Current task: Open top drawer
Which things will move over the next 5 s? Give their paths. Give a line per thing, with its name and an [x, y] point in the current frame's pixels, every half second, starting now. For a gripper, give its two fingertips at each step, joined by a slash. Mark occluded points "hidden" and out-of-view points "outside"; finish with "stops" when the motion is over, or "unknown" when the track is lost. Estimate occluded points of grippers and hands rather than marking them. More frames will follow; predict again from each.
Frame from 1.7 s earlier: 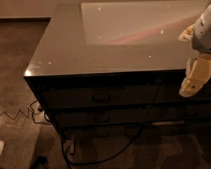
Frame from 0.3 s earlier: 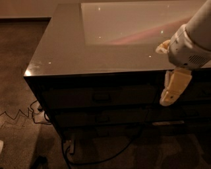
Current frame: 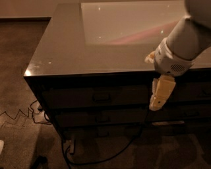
robot gripper: [145, 60]/[152, 109] [140, 67]/[146, 111] [136, 75]/[141, 117] [126, 84]/[132, 123] [121, 84]/[125, 123] [117, 81]/[120, 119] [116, 84]/[118, 122] [117, 89]/[118, 124] [120, 89]/[119, 122] [122, 87]/[120, 119] [121, 86]/[119, 118]

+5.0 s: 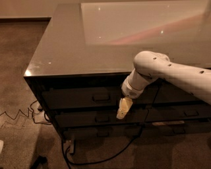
robot gripper: [121, 86]/[119, 118] [118, 86]/[114, 119] [117, 87]/[113, 121] [117, 88]/[113, 122] [116, 88]/[111, 120] [115, 88]/[110, 118] [114, 88]/[110, 117] [114, 91]/[111, 110] [114, 92]/[112, 106] [114, 93]/[113, 103] [115, 94]/[114, 103]

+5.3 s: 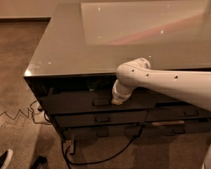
gray drawer with metal handle: [100, 99] [100, 100] [100, 101] [100, 105] [101, 107] stops
green chip bag: [102, 82] [102, 82] [102, 84] [101, 89] [101, 91] stops
robot gripper: [115, 94]/[114, 103] [115, 94]/[114, 104] [115, 94]/[113, 109] [115, 95]/[113, 121] [116, 96]/[115, 128] [118, 98]/[118, 135] [119, 99]/[120, 137] [119, 98]/[120, 136] [118, 95]/[118, 133] [118, 95]/[119, 134] [120, 97]/[121, 135]

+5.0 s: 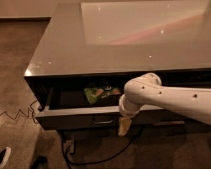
gray drawer with metal handle: [101, 108] [101, 109] [102, 111] stops
green chip bag: [101, 93] [101, 94] [102, 97] stops
robot gripper: [120, 97]/[121, 135] [124, 105]/[124, 132] [127, 114]/[127, 128] [128, 117]/[128, 132] [128, 117]/[128, 131] [128, 115]/[128, 134] [128, 109]/[128, 144] [130, 106]/[132, 146] [133, 104]/[136, 148] [134, 107]/[139, 153] [132, 110]/[137, 151]

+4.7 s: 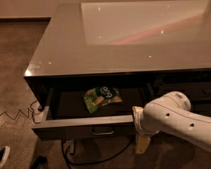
gray drawer with metal handle: [102, 113] [102, 113] [102, 115] [103, 120] [103, 123] [103, 122] [102, 119] [102, 117] stops
green chip bag: [102, 98] [102, 98] [102, 101] [103, 108] [103, 111] [103, 110] [103, 106] [102, 103] stops
robot gripper: [133, 107]/[138, 153] [131, 111]/[136, 151] [133, 117]/[137, 146] [138, 125]/[140, 146] [140, 129]/[142, 150] [139, 127]/[142, 151] [138, 121]/[143, 153] [138, 116]/[144, 158] [140, 109]/[147, 158] [142, 101]/[148, 151] [142, 95]/[147, 146]

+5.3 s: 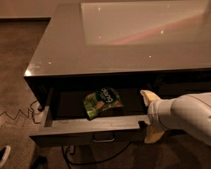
gray drawer with metal handle: [102, 116] [102, 116] [102, 116] [102, 116] [102, 116] [102, 116] [102, 116] [102, 117] [103, 119] [103, 122] [103, 124]
green chip bag: [102, 103] [102, 103] [102, 103] [102, 103] [102, 103] [102, 103] [102, 103] [102, 104] [103, 106] [103, 110] [104, 112]
robot gripper: [141, 91]/[146, 142] [140, 101]/[142, 131] [138, 105]/[139, 112] [133, 99]/[134, 104] [128, 100]/[129, 104] [128, 101]/[129, 106] [130, 107]/[131, 111] [131, 113]/[132, 117] [131, 117]/[133, 120] [135, 121]/[137, 125] [138, 126]/[139, 130]

